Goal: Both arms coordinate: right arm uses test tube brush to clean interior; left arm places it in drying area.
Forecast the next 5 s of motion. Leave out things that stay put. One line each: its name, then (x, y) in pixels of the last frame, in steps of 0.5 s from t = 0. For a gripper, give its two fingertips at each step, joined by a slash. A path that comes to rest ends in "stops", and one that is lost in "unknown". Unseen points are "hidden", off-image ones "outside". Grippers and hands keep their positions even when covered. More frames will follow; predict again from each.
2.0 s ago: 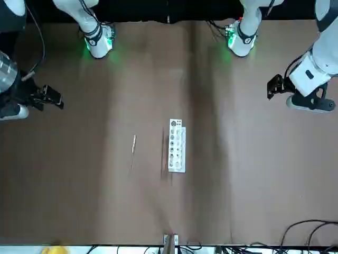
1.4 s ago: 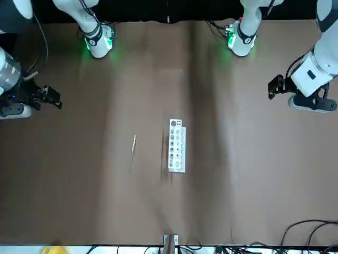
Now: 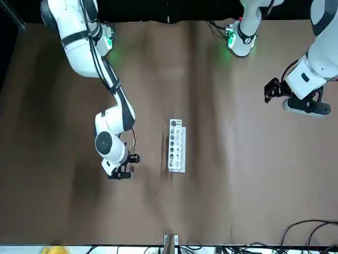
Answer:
thin test tube brush: (133, 153) (133, 153) (132, 154) (131, 154) (130, 153) (125, 149) (133, 147) (143, 147) (149, 146) (148, 143) (146, 141)
left gripper: (138, 161)/(127, 160) (138, 161)/(128, 160) (134, 161)/(131, 161) (133, 161)/(131, 161) (134, 157)/(131, 158) (131, 150)/(129, 152) (140, 148)/(139, 150) (151, 150)/(151, 152) (156, 146)/(156, 147) (152, 142)/(152, 143) (149, 140)/(149, 142)

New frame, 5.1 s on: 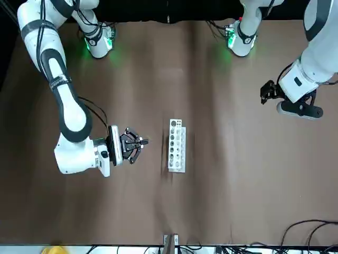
thin test tube brush: (145, 141) (156, 139) (164, 141) (171, 144) (172, 145) (171, 146) (171, 147) (171, 148) stops
left gripper: (148, 140)/(148, 142) (158, 138)/(158, 140) (166, 141)/(166, 143) (173, 144)/(173, 146) (174, 144)/(174, 146) (173, 145)/(173, 147) (173, 146)/(173, 148) (173, 147)/(173, 150) stops
right gripper: (262, 104)/(284, 106) (262, 104)/(284, 106) (262, 104)/(284, 106) (262, 105)/(283, 107) (261, 107)/(282, 109) (262, 108)/(283, 110) (262, 109)/(283, 111) (261, 109)/(282, 111) (260, 110)/(280, 112) (263, 113)/(284, 115) (267, 110)/(288, 119)

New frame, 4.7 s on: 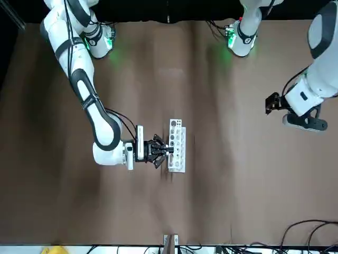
thin test tube brush: (172, 150) (172, 150) (172, 151) (172, 151) (172, 151) (171, 151) (166, 152) (158, 156) (142, 161) (122, 165) (107, 163)
left gripper: (174, 149)/(174, 151) (174, 150)/(174, 152) (174, 150)/(174, 152) (174, 150)/(174, 152) (174, 150)/(174, 152) (173, 150)/(173, 152) (168, 151)/(168, 154) (159, 156)/(159, 158) (143, 162)/(143, 164) (124, 167)/(124, 169) (110, 167)/(110, 170)
right gripper: (267, 114)/(287, 117) (268, 107)/(288, 121) (257, 103)/(270, 123) (239, 114)/(244, 139) (225, 128)/(226, 155) (214, 139)/(214, 165) (201, 146)/(201, 171) (187, 150)/(189, 174) (177, 149)/(179, 172) (172, 146)/(174, 169) (170, 146)/(171, 167)

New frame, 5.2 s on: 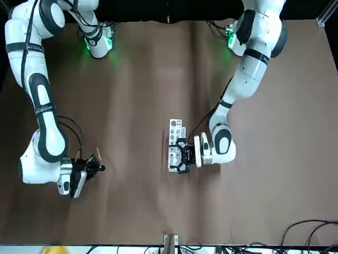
thin test tube brush: (101, 161) (92, 153) (82, 142) stops
clear glass test tube: (172, 156) (172, 156) (172, 158) (172, 159) (172, 161) (171, 162) (171, 162) (171, 162) (171, 163) (171, 161) (172, 157)
left gripper: (105, 167)/(105, 169) (95, 160)/(95, 162) (84, 151)/(83, 153) (83, 149)/(82, 151) (82, 147)/(80, 148) (83, 146)/(80, 148) (83, 146)/(80, 147) (85, 144)/(79, 146) (86, 143)/(78, 144) (81, 146)/(71, 146) (69, 151)/(60, 150)
right gripper: (169, 146)/(170, 167) (168, 149)/(170, 166) (168, 154)/(170, 170) (168, 156)/(170, 170) (168, 158)/(170, 169) (168, 159)/(169, 168) (168, 161)/(168, 167) (168, 161)/(168, 167) (168, 162)/(168, 169) (168, 159)/(168, 166) (168, 154)/(170, 161)

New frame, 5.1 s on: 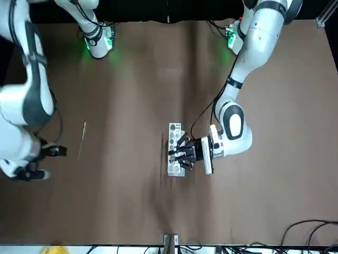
clear glass test tube: (172, 156) (176, 148) (180, 147) (182, 139) (185, 143) (186, 154) (184, 159) (184, 161) stops
left gripper: (67, 152)/(57, 151) (50, 136)/(43, 132) (37, 112)/(14, 111) (45, 104)/(22, 105) (45, 98)/(22, 101) (44, 98)/(22, 101) (46, 98)/(23, 101) (47, 98)/(24, 102) (48, 98)/(24, 102) (49, 98)/(26, 102) (50, 97)/(27, 102)
right gripper: (168, 153)/(170, 160) (173, 150)/(174, 155) (176, 151)/(177, 154) (179, 142)/(179, 147) (182, 145)/(182, 150) (183, 154)/(183, 160) (182, 159)/(182, 164) (181, 160)/(181, 165) stops

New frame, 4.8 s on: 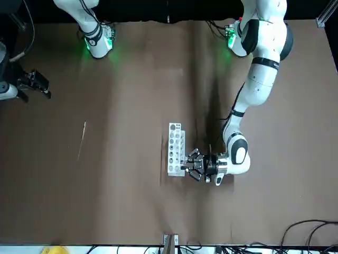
right gripper: (181, 162)/(181, 168) (180, 162)/(180, 168) (180, 163)/(180, 168) (180, 163)/(180, 169) (180, 163)/(180, 169) (180, 163)/(180, 169) (181, 161)/(181, 171) (182, 158)/(183, 176) (189, 152)/(189, 175) (209, 141)/(209, 161) (242, 126)/(243, 138)

